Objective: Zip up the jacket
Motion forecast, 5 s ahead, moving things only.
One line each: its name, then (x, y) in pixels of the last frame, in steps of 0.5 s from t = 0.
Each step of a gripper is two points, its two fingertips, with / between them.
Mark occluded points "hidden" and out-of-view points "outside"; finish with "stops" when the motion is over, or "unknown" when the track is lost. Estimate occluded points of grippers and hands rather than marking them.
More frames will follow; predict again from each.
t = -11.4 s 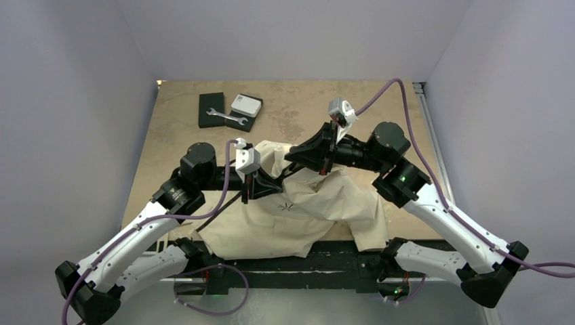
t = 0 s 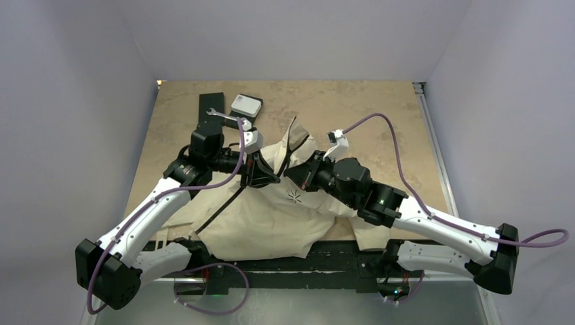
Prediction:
cream jacket with black zipper: (276, 207) (276, 207) (276, 207) (276, 207) (276, 207) (276, 207) (276, 206) (277, 206) (279, 203) (282, 200) (350, 136)
robot's left gripper: (280, 178)/(280, 179) (279, 180)/(279, 181) (278, 182)/(278, 184) (278, 182)/(278, 184) (278, 182)/(278, 184) (278, 182)/(278, 183) (279, 181)/(279, 182) (278, 181)/(278, 182) (279, 181)/(279, 183) (279, 171)/(280, 181) (268, 98)/(285, 119)
robot's right gripper: (287, 169)/(287, 169) (292, 161)/(292, 161) (300, 152)/(300, 152) (284, 164)/(296, 160) (286, 165)/(291, 163) (287, 167)/(289, 166) (291, 168)/(291, 168) (295, 158)/(295, 158) (313, 136)/(313, 136) (327, 117)/(327, 117) (392, 47)/(392, 47)

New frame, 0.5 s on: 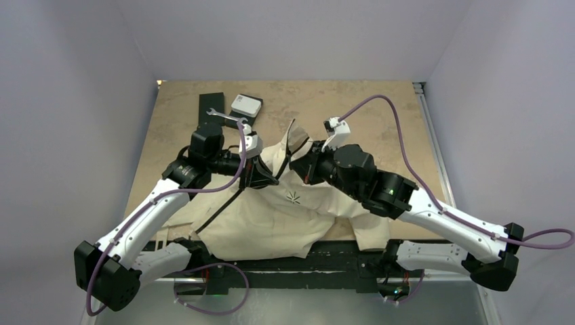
cream jacket with black zipper: (276, 207) (276, 207) (276, 207) (276, 207) (276, 207) (276, 206) (277, 206) (279, 203) (282, 200) (351, 136) (339, 140)
robot's left gripper: (279, 180)/(279, 181) (278, 182)/(278, 184) (278, 182)/(278, 184) (278, 182)/(278, 184) (278, 182)/(278, 183) (279, 181)/(279, 182) (278, 181)/(278, 182) (279, 181)/(279, 183) (279, 170)/(280, 181) (268, 98)/(285, 119) (236, 99)/(260, 114)
robot's right gripper: (292, 161)/(292, 161) (300, 152)/(300, 152) (284, 164)/(296, 160) (286, 165)/(291, 163) (287, 167)/(289, 166) (291, 168)/(291, 168) (295, 158)/(295, 158) (313, 136)/(313, 136) (327, 117)/(327, 117) (392, 47)/(392, 47) (297, 153)/(297, 153)

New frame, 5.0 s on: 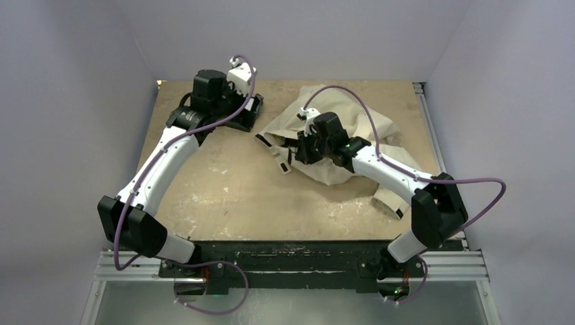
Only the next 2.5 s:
robot's left gripper: (234, 99)/(258, 114) (212, 116)/(238, 127) (203, 148)/(227, 154) (204, 158)/(228, 164) (199, 148)/(224, 153) (199, 149)/(224, 153)
robot's right gripper: (295, 156)/(297, 155) (340, 106)/(364, 104) (373, 141)/(398, 146) (376, 141)/(401, 146) (377, 135)/(402, 141) (379, 134)/(404, 140)

